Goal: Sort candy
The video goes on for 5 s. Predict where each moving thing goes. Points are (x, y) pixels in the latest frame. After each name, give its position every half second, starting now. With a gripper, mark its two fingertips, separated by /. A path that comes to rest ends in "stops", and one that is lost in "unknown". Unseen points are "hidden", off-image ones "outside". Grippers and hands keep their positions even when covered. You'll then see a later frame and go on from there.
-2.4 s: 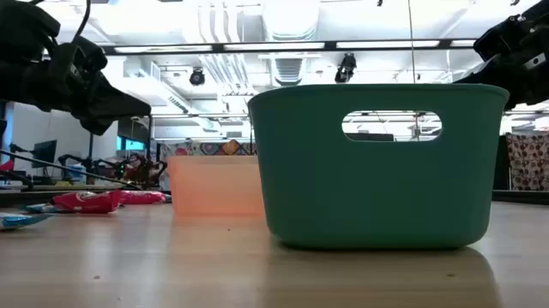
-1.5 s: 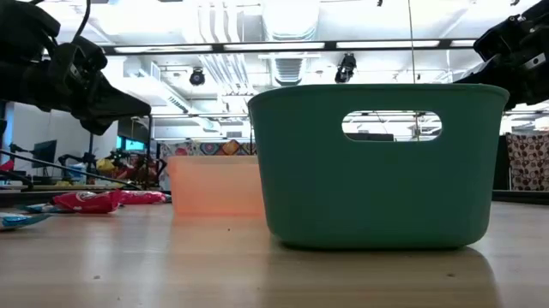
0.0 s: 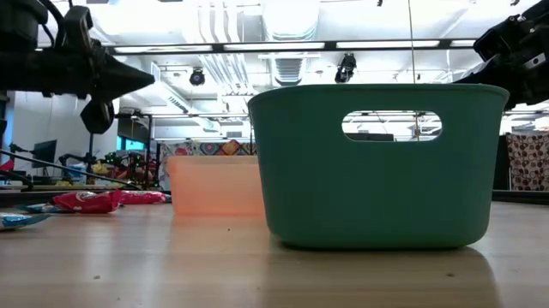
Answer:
robot's left gripper: (153, 81)/(153, 81) (148, 40)/(148, 40) (157, 48)/(157, 48) (162, 39)/(162, 39) (182, 38)/(182, 38) (188, 45)/(188, 45) stops
robot's right gripper: (435, 122)/(432, 124) (425, 88)/(423, 92) (421, 75)/(420, 79) (410, 87)/(409, 90) (397, 117)/(397, 118) (410, 160)/(409, 160) (409, 196)/(405, 192) (412, 223)/(409, 216) (411, 222)/(411, 221) (401, 196)/(401, 196) (375, 178)/(375, 178)

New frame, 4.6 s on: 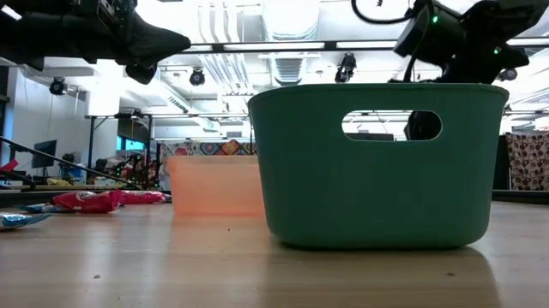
white and blue snack bar: hidden hidden hidden hidden hidden hidden (359, 92) (335, 67) (369, 131) hidden hidden
robot's right gripper: (397, 188)/(397, 188) (378, 181)/(378, 180) (388, 198)/(388, 195) (378, 225)/(379, 218) (380, 218)/(380, 216) (374, 171)/(374, 171) (354, 102)/(353, 105) (330, 83)/(327, 88) (342, 162)/(340, 166) (339, 168)/(336, 173) (348, 150)/(343, 156)

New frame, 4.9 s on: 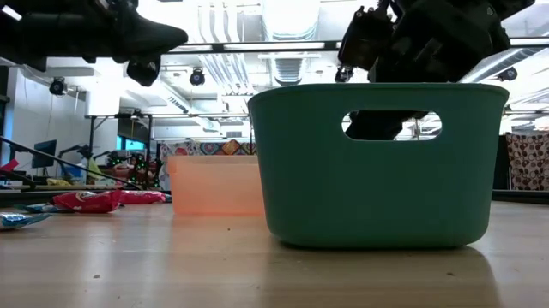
red candy packet: (88, 202) (88, 202) (88, 202) (88, 202) (91, 197) (107, 172) (192, 90) (231, 115) (237, 143) hidden hidden
robot's left gripper: (185, 36)/(185, 36) (116, 113)/(116, 113) (69, 158)/(65, 156) (95, 183)/(81, 186) (85, 208)/(76, 212) (92, 189)/(90, 190) (196, 91)/(195, 91) (237, 123)/(237, 123) (233, 154)/(233, 154) (233, 152)/(231, 154) (250, 101)/(247, 98)
robot's right gripper: (341, 160)/(337, 165) (384, 93)/(379, 103) (394, 65)/(387, 79) (397, 73)/(390, 87) (400, 76)/(392, 90) (402, 79)/(394, 92) (400, 80)/(392, 92) (400, 80)/(394, 94) (400, 82)/(396, 96) (426, 123)/(430, 131) (448, 144)/(458, 148)

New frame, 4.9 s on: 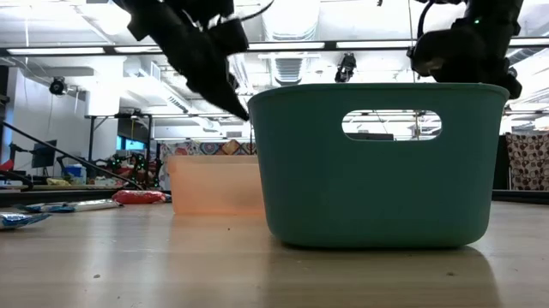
robot's left gripper: (246, 114)/(243, 112) (235, 47)/(230, 41) (210, 33)/(205, 25) (204, 41)/(199, 33) (204, 41)/(199, 34) (204, 41)/(199, 34) (204, 41)/(199, 34) (197, 56)/(192, 48) stops
robot's right gripper: (447, 143)/(457, 146) (458, 160)/(469, 161) (444, 171)/(455, 172) (435, 177)/(442, 178) (441, 202)/(455, 200) (453, 224)/(465, 218) (456, 216)/(460, 215) (433, 174)/(436, 174) (435, 185)/(445, 184) (449, 222)/(458, 216) (448, 216)/(449, 216)

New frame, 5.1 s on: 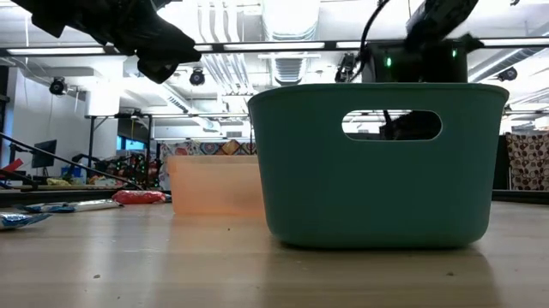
robot's left gripper: (197, 55)/(193, 48) (198, 44)/(194, 35) (158, 88)/(156, 82) (106, 125)/(107, 121) (99, 134)/(101, 131) (86, 153)/(94, 151) (87, 179)/(96, 187) (83, 206)/(93, 212) (86, 210)/(91, 213) (88, 203)/(90, 204) (95, 186)/(95, 186)
robot's right gripper: (446, 208)/(447, 207) (364, 124)/(364, 124) (301, 102)/(302, 102) (299, 143)/(300, 143) (296, 150)/(301, 148) (296, 141)/(304, 140) stops

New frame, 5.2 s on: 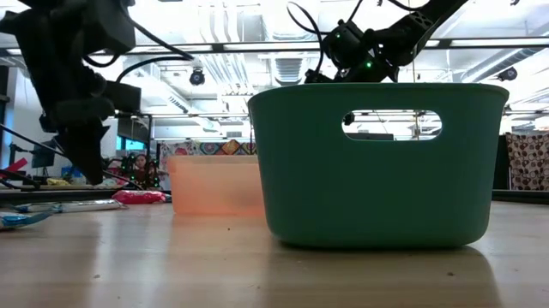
blue foil snack bar: (42, 207) (42, 207) (43, 207) (44, 206) (42, 206) (54, 204) stops
robot's left gripper: (97, 182)/(97, 182) (84, 179)/(87, 180) (55, 185)/(62, 191) (48, 197)/(56, 205) (47, 209)/(51, 213) (67, 194)/(68, 195) (76, 181)/(77, 181) (108, 160)/(110, 163) (88, 176)/(92, 181) (75, 194)/(77, 200) (76, 207)/(79, 211)

